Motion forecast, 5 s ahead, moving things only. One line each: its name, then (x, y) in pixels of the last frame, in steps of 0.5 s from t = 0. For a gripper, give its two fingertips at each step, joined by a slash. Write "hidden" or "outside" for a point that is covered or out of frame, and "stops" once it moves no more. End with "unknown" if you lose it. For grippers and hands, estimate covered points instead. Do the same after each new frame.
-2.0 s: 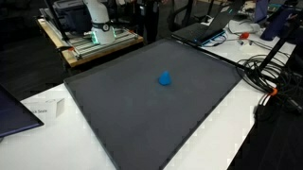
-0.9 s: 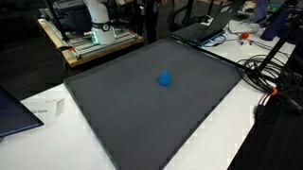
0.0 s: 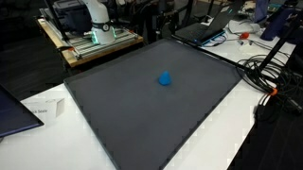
gripper: (161, 39)/(173, 34) (157, 47)/(170, 45) (158, 52)/(172, 51) (164, 53)/(178, 53) (171, 51)/(184, 54) (177, 49)/(190, 54) (181, 51)/(195, 58) (182, 53)/(194, 60) (181, 56)/(193, 60) (181, 59)/(195, 59) (180, 61)/(195, 57)

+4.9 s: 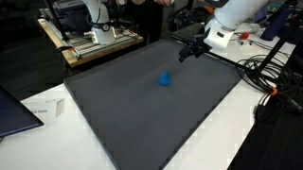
gripper: (180, 61)/(195, 58) (176, 63)/(193, 57) (170, 68)/(187, 61) (163, 73)/(181, 62) (160, 78)/(177, 64) (158, 87)/(175, 73) (152, 83)/(168, 69) (141, 79)/(157, 65) (137, 74)/(151, 59) (133, 66)/(145, 53) (134, 57)/(148, 47)

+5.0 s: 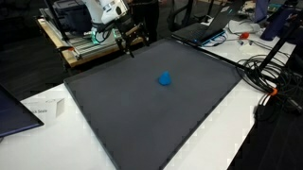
gripper: (134, 57)/(148, 47) (137, 52)/(152, 45) (136, 54)/(151, 49) (135, 56)/(150, 51) (135, 59)/(149, 55) (137, 59)/(151, 54) (139, 61)/(153, 57) (139, 66)/(152, 61) (148, 62)/(161, 56) (162, 50)/(179, 46) (158, 54)/(173, 50)

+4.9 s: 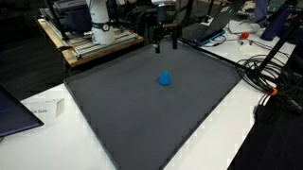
blue clay lump: (165, 78) (165, 78) (165, 78) (165, 78) (165, 78) (165, 78) (165, 78) (165, 78) (166, 64) (167, 44) (169, 22)
gripper: (159, 53)/(175, 49) (159, 55)/(172, 51) (159, 59)/(172, 53) (159, 63)/(172, 57) (160, 69)/(172, 63) (160, 76)/(172, 71) (161, 81)/(169, 77) (164, 81)/(168, 79) (165, 70)/(167, 69) (167, 39)/(168, 39) (168, 15)/(169, 14)

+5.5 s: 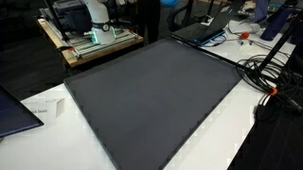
blue clay lump: (170, 1) hidden hidden (163, 88) stops
gripper: outside outside outside outside outside (174, 33)/(193, 31) (175, 49)/(192, 50) (179, 53)/(197, 57) (180, 56)/(197, 64) (179, 55)/(195, 66) (179, 57)/(194, 69)

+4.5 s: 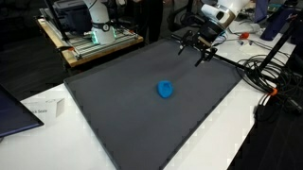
gripper: (179, 55)/(195, 66) (179, 57)/(194, 69) (179, 61)/(193, 73) (182, 63)/(197, 74) (183, 56)/(201, 67) (177, 50)/(198, 60) (167, 50)/(192, 57) (157, 40)/(183, 44) (157, 40)/(184, 37) (153, 49)/(180, 39) (148, 69)/(172, 54)

